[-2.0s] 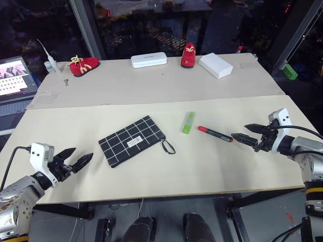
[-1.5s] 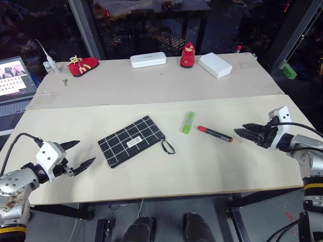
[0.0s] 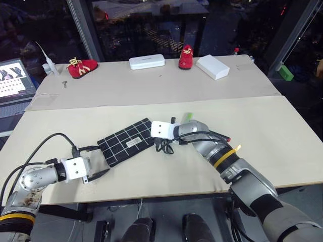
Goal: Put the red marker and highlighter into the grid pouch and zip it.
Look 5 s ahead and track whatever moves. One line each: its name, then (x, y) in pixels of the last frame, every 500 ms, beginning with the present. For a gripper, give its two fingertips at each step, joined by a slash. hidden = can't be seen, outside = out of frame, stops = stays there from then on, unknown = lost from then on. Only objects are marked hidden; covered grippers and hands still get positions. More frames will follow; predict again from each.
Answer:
black grid pouch: (131, 143) (132, 141) (133, 139) (137, 133) (137, 129) (138, 128) (139, 128) (140, 128) (141, 128) stops
left gripper: (102, 147)/(110, 168) (112, 147)/(118, 162) (122, 148)/(126, 155) (132, 144)/(133, 146) (129, 137)/(130, 139) (130, 137)/(131, 139) (131, 136)/(132, 138) stops
right gripper: (157, 137)/(156, 146) (157, 135)/(157, 143) (158, 132)/(158, 139) (159, 114)/(152, 126) (175, 109)/(167, 120) (172, 115)/(163, 124) (169, 121)/(161, 129) (161, 124)/(158, 128) (143, 134)/(142, 137) (141, 140)/(139, 143) (172, 134)/(168, 140)

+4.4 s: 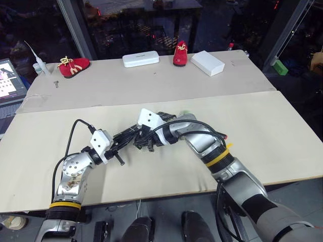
red-capped marker: (210, 132) (211, 132) (212, 133) (212, 130) (205, 116) (195, 116) (184, 119) (183, 118) (180, 118) (178, 116) hidden
right gripper: (135, 141)/(134, 144) (166, 135)/(162, 140) (197, 129)/(190, 137) (215, 125)/(207, 133) (205, 115)/(202, 119) (194, 115)/(194, 118) (184, 117)/(184, 120) (183, 116)/(183, 120) (179, 116)/(179, 120) (177, 114)/(177, 118) (149, 120)/(150, 124)

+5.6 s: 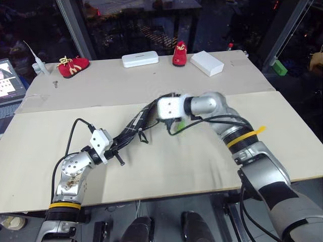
black grid pouch: (141, 120) (143, 128) (142, 128) (143, 128) (143, 128) (144, 127) (147, 126) stops
green highlighter: (182, 122) (182, 122) (181, 122) (180, 121) (187, 99) (185, 91) (172, 109) (159, 122) hidden hidden hidden
right gripper: (153, 101)/(153, 116) (185, 106)/(174, 116) (175, 107)/(176, 119) (170, 111)/(172, 124) (187, 98)/(185, 104) (192, 89)/(186, 96) (178, 106)/(176, 113) (165, 120)/(165, 127) (164, 129)/(160, 138) (162, 138)/(155, 149) (149, 134)/(140, 145)

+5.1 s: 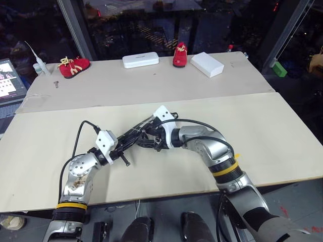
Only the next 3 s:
black grid pouch: (147, 128) (148, 129) (152, 129) (158, 133) (165, 138) (170, 143) (169, 144)
left gripper: (138, 135)/(139, 137) (139, 135)/(140, 137) (141, 137)/(142, 139) (147, 141)/(148, 143) (154, 145)/(154, 149) (158, 145)/(159, 152) (132, 123)/(145, 134)
right gripper: (145, 131)/(136, 143) (151, 133)/(150, 136) (199, 117)/(198, 119) (206, 122)/(203, 126) (215, 131)/(210, 138) (224, 139)/(217, 148) (235, 134)/(227, 141)

